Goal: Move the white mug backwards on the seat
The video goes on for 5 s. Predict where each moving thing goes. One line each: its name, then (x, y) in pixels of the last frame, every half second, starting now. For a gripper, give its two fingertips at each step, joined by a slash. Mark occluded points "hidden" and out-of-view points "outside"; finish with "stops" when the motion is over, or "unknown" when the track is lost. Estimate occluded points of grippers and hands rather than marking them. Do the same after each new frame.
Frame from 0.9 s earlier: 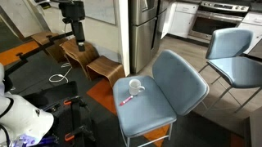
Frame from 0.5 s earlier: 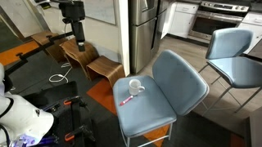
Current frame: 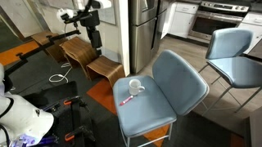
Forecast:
white mug: (136, 87) (136, 87) (136, 87) (136, 87) (136, 87) (136, 87) (140, 88) (145, 88) (150, 89) (152, 92) (152, 93)
gripper: (99, 54)/(94, 47) (120, 72)/(118, 62) (120, 83)/(122, 72) (127, 88)/(130, 78) (132, 91)/(134, 82) (135, 91)/(136, 87) (136, 89)/(137, 88) (142, 90)/(142, 89) (149, 92)/(150, 91) (151, 93)/(151, 92) (151, 94)/(152, 93)

